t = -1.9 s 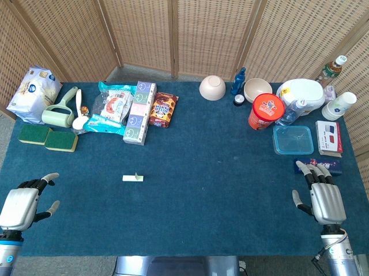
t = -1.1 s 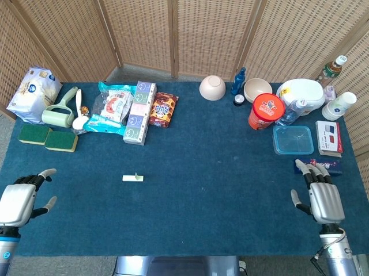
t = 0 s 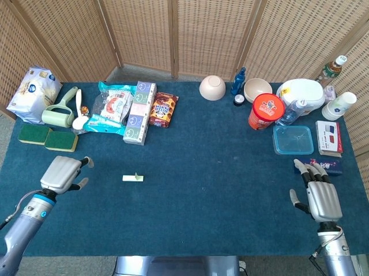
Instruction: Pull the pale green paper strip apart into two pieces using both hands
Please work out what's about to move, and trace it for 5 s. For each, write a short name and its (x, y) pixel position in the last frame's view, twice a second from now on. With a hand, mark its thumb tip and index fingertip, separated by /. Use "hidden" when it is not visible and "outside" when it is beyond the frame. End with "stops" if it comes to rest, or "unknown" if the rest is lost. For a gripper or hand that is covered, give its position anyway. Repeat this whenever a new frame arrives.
pale green paper strip: (133, 178) (133, 178) (133, 178) (133, 178) (133, 178) (133, 178) (133, 178) (133, 178) (133, 176) (129, 170) (126, 169)
thin pale green paper slip: (133, 178) (133, 178) (133, 178) (133, 178) (133, 178) (133, 178) (133, 178) (133, 178) (133, 176) (128, 170) (126, 169)
left robot hand: (87, 179)/(92, 166) (98, 180)/(102, 169) (114, 179)/(116, 169) (121, 180)/(124, 170) (125, 182)/(127, 173) (125, 183)/(127, 174) (126, 183)/(128, 174) (127, 182)/(128, 174) (127, 180)/(128, 173) (121, 174)/(124, 165) (118, 172)/(122, 164)
right robot hand: (291, 190)/(295, 160) (291, 190)/(295, 160) (294, 191)/(299, 161) (300, 193)/(305, 163) (302, 193)/(307, 163) (303, 195)/(309, 164) (305, 195)/(312, 165) (307, 196)/(314, 166) (307, 196)/(314, 166) (291, 190)/(296, 159) (267, 184)/(270, 153)

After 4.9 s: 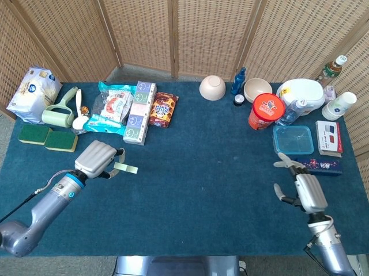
pale green paper strip: (126, 168) (128, 174) (131, 175) (135, 171) (136, 171) (140, 172) (147, 175) (152, 178) (156, 179) (157, 181) (160, 181)
thin pale green paper slip: (125, 167) (127, 173) (130, 175) (134, 171) (136, 170) (140, 172) (146, 175) (152, 178) (155, 178) (157, 180) (159, 181)
left robot hand: (118, 171)/(121, 162) (120, 175)/(123, 168) (123, 177)/(127, 170) (126, 172)/(131, 166) (128, 172)/(133, 165) (131, 173)/(137, 166) (138, 175)/(144, 169) (144, 178)/(149, 171) (148, 179)/(153, 173) (149, 180)/(154, 174) (151, 181)/(157, 175)
right robot hand: (275, 185)/(279, 154) (246, 183)/(247, 151) (222, 180)/(225, 146) (203, 180)/(199, 150) (201, 182)/(194, 159) (196, 182)/(192, 171) (187, 184)/(180, 168) (181, 184)/(174, 170) (176, 187)/(169, 174) (174, 187)/(167, 175) (172, 188)/(165, 177)

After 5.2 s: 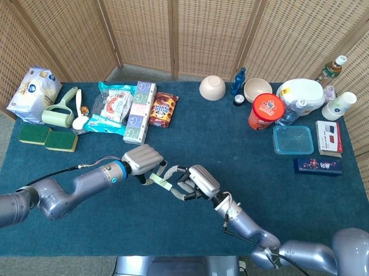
pale green paper strip: (161, 182) (159, 183) (158, 182) (161, 182) (160, 182) (160, 183) (160, 184) (160, 184) (160, 184) (159, 182) (147, 178)
thin pale green paper slip: (160, 181) (159, 182) (157, 181) (159, 181) (160, 181) (161, 182) (161, 183) (162, 184) (162, 184) (161, 182) (175, 178)
left robot hand: (152, 181)/(158, 175) (151, 182)/(156, 177) (150, 182)/(155, 176) (152, 182)/(158, 175) (152, 181)/(158, 175) (153, 182)/(158, 176) (153, 183)/(158, 177) (153, 183)/(159, 177) (153, 183)/(158, 177) (151, 182)/(156, 175) (139, 178)/(144, 171)
right robot hand: (171, 189)/(164, 179) (171, 189)/(164, 176) (174, 185)/(166, 171) (171, 189)/(162, 175) (171, 190)/(166, 181) (171, 189)/(168, 183) (171, 188)/(170, 185) (170, 187)/(171, 185) (170, 187)/(171, 185) (171, 187)/(172, 184) (179, 183)/(180, 181)

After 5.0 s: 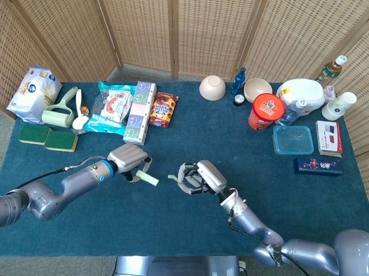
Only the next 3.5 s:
pale green paper strip: (147, 178) (137, 173) (134, 171) (139, 173) (145, 178) stops
thin pale green paper slip: (175, 178) (188, 180) (204, 195) stops
left robot hand: (139, 178)/(144, 171) (130, 173)/(134, 166) (126, 172)/(131, 164) (128, 172)/(137, 160) (121, 169)/(133, 150) (78, 173)/(82, 149) (50, 192)/(50, 168) (44, 201)/(42, 177)
right robot hand: (179, 183)/(180, 181) (192, 179)/(192, 171) (208, 175)/(202, 146) (216, 170)/(212, 139) (221, 167)/(217, 136) (242, 163)/(239, 134) (272, 172)/(271, 143) (289, 179)/(291, 150)

